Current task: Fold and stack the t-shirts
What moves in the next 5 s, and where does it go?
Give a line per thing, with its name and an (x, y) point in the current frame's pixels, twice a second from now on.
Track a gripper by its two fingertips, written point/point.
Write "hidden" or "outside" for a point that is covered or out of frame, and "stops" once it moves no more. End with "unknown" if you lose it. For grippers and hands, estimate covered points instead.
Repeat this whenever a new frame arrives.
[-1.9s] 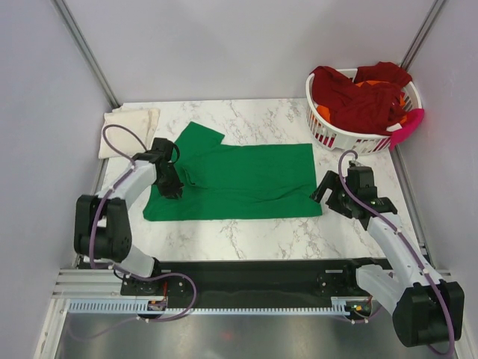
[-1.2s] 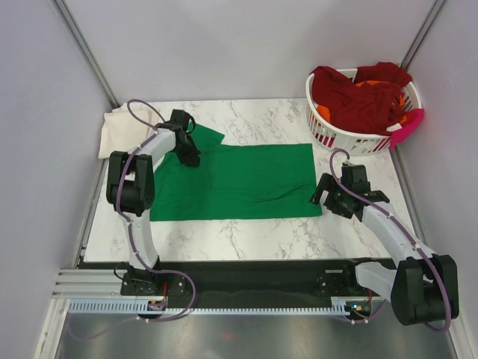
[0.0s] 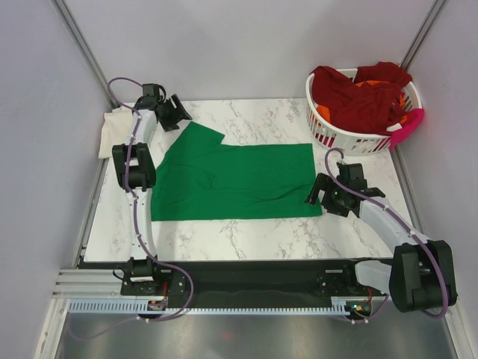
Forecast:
green t-shirt: (234, 179) (234, 179) (234, 180) (232, 181) (230, 182) (227, 182) (223, 182) (223, 181) (227, 179) (232, 174) (233, 177)
robot's left gripper: (180, 127)/(192, 119) (193, 130)/(200, 123) (198, 131)/(198, 131) (172, 131)/(172, 131) (157, 143)/(157, 143) (146, 150)/(146, 150) (146, 152)/(146, 152) (149, 150)/(149, 150) (184, 125)/(184, 125) (174, 132)/(174, 132) (165, 140)/(165, 140)
robot's right gripper: (306, 201)/(326, 210) (305, 202)/(326, 211) (305, 199)/(326, 208) (288, 148)/(310, 154) (274, 132)/(295, 137) (276, 134)/(295, 137) (272, 132)/(287, 134) (277, 133)/(277, 133) (292, 129)/(292, 129) (306, 126)/(306, 126) (310, 133)/(310, 133)

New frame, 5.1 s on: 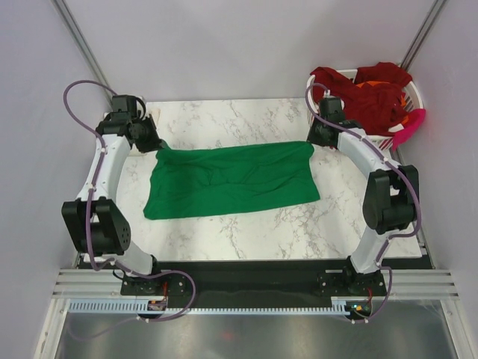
green t-shirt: (233, 179) (231, 186) (228, 192) (227, 195) (227, 190) (227, 190) (227, 194) (227, 194) (228, 191) (230, 181) (230, 177)
robot's left gripper: (163, 146)/(163, 146) (157, 165)/(157, 165) (161, 198)/(163, 197) (157, 204)/(165, 200) (165, 201)/(171, 198) (193, 145)/(199, 143) (216, 107)/(232, 102) (167, 145)/(187, 140) (171, 199)/(189, 197) stops
robot's right gripper: (311, 141)/(311, 141) (315, 156)/(315, 156) (308, 186)/(328, 192) (305, 173)/(328, 179) (277, 183)/(295, 184) (233, 249)/(251, 241) (208, 220)/(230, 207) (230, 133)/(251, 132) (233, 139)/(247, 140) (242, 125)/(245, 125) (248, 117)/(263, 118)

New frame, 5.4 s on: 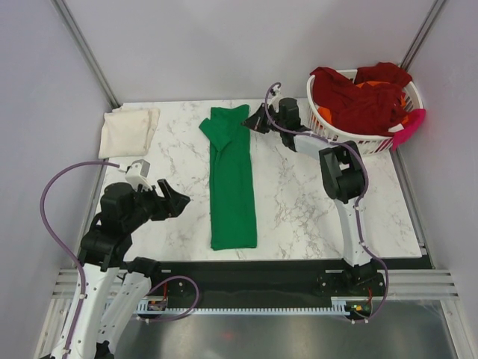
robot's left gripper: (171, 199)/(189, 197) (171, 199)/(188, 197) (171, 200)/(188, 198) (171, 200)/(188, 198) (174, 202)/(192, 198) (189, 225)/(210, 219) (199, 240)/(218, 235) (203, 240)/(220, 235) (208, 245)/(222, 241) (215, 246)/(215, 246) (224, 251)/(224, 251)
robot's right gripper: (243, 125)/(243, 125) (244, 148)/(244, 148) (250, 139)/(250, 139) (253, 162)/(253, 162) (251, 151)/(270, 152) (249, 233)/(267, 229) (249, 242)/(260, 240) (254, 246)/(257, 246) (255, 247)/(255, 247) (254, 247)/(254, 247) (264, 248)/(264, 248)

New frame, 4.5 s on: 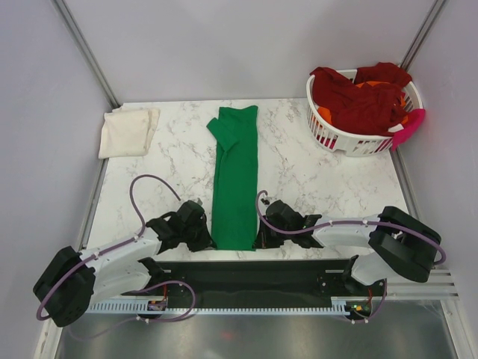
green t-shirt: (235, 177) (238, 182) (238, 176) (238, 163) (238, 159) (237, 158) (237, 157) (237, 157) (237, 158) (238, 160) (239, 162)
robot's left gripper: (215, 246)/(215, 246) (224, 251)/(224, 251) (227, 234)/(227, 234) (221, 192)/(221, 192) (220, 167)/(220, 167) (222, 167)/(222, 167) (209, 147)/(227, 143) (215, 181)/(230, 180) (220, 202)/(231, 200) (216, 211)/(227, 210) (232, 171)/(241, 170)
robot's right gripper: (254, 247)/(254, 247) (264, 248)/(264, 248) (261, 228)/(261, 228) (262, 186)/(262, 186) (258, 165)/(258, 165) (255, 164)/(257, 164) (256, 145)/(276, 147) (250, 181)/(252, 181) (254, 199)/(256, 199) (268, 207)/(271, 206) (249, 168)/(253, 168)

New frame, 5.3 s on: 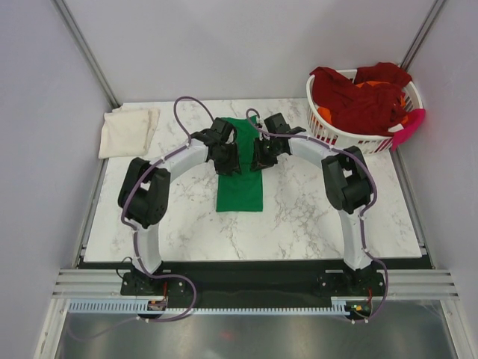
green t-shirt: (239, 164) (242, 160) (243, 159) (243, 159) (243, 159) (243, 173) (240, 177) (239, 175) (238, 173) (237, 169) (237, 169)
robot's left gripper: (232, 174)/(240, 173) (223, 169)/(231, 167) (212, 174)/(223, 172) (217, 206)/(229, 203) (229, 205)/(229, 205) (232, 216)/(232, 216) (226, 208)/(226, 208) (219, 172)/(219, 172) (218, 158)/(218, 158) (203, 153)/(210, 148) (219, 130)/(225, 127)
robot's right gripper: (252, 169)/(255, 169) (250, 163)/(262, 165) (264, 170)/(279, 170) (267, 199)/(279, 200) (265, 199)/(268, 199) (272, 211)/(272, 211) (270, 190)/(270, 190) (256, 159)/(256, 159) (250, 146)/(250, 146) (247, 130)/(263, 135) (258, 164)/(259, 164)

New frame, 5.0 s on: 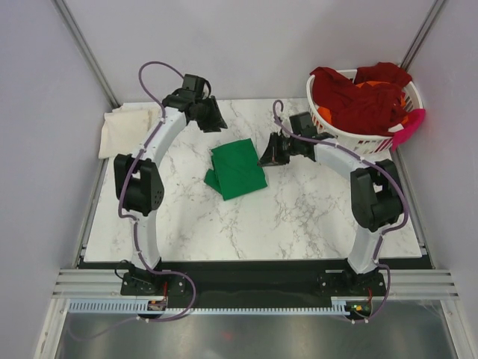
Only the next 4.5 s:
green t-shirt: (237, 169) (236, 170) (235, 170) (235, 169) (235, 169) (235, 169) (235, 168) (230, 161) (192, 134) (168, 131)
robot's left gripper: (220, 130)/(226, 127) (250, 144)/(255, 143) (244, 144)/(249, 142) (233, 137)/(246, 131) (202, 139)/(215, 133) (208, 163)/(222, 157) (217, 159)/(218, 158) (216, 144)/(216, 144) (190, 115)/(190, 115) (156, 111)/(156, 111)
robot's right gripper: (258, 164)/(259, 164) (261, 189)/(261, 190) (258, 191)/(258, 191) (252, 191)/(264, 193) (263, 190)/(278, 191) (269, 204)/(285, 204) (270, 207)/(286, 206) (271, 208)/(287, 207) stops

